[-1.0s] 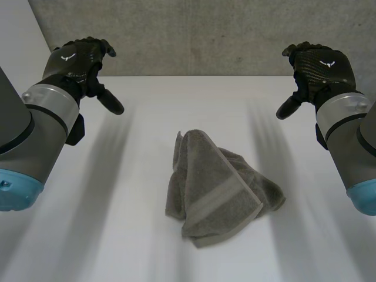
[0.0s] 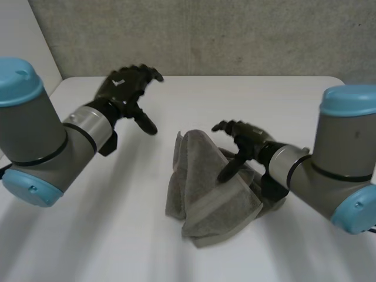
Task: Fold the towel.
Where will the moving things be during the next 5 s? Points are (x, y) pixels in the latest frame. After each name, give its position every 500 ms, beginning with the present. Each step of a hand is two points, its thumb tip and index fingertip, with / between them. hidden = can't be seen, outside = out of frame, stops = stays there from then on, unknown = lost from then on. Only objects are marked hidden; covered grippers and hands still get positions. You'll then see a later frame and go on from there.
grey towel: (216, 189) (233, 192) (250, 195) (251, 197) (250, 199) (236, 171) (202, 101) (180, 55) (202, 111) (212, 149) (211, 162)
left robot hand: (153, 132)/(162, 80) (163, 151)/(177, 102) (173, 170)/(193, 123) (195, 165)/(215, 127) (197, 165)/(212, 145) (193, 163)/(204, 150) outside outside (101, 147)/(107, 137) (90, 138)/(97, 128) (93, 128)/(100, 117)
right robot hand: (221, 179)/(213, 130) (250, 177)/(242, 145) (280, 174)/(271, 159) (284, 179)/(275, 168) (284, 184)/(275, 175) (284, 186)/(275, 177) outside outside (302, 145)/(293, 132) (311, 147)/(300, 134) (310, 145)/(298, 132)

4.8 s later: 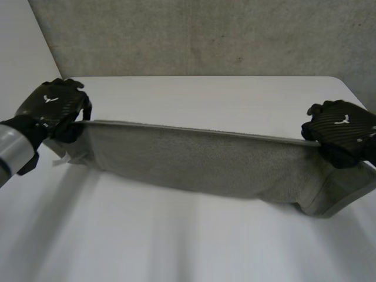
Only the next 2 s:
grey towel: (213, 163) (209, 159) (206, 154) (204, 157) (203, 157)
left robot hand: (79, 129)/(87, 119) (114, 127)/(119, 115) (119, 127)/(125, 111) (113, 128)/(122, 89) (118, 156)/(129, 108)
right robot hand: (321, 150)/(307, 136) (294, 137)/(284, 125) (287, 134)/(274, 117) (300, 126)/(280, 85) (310, 187)/(291, 145)

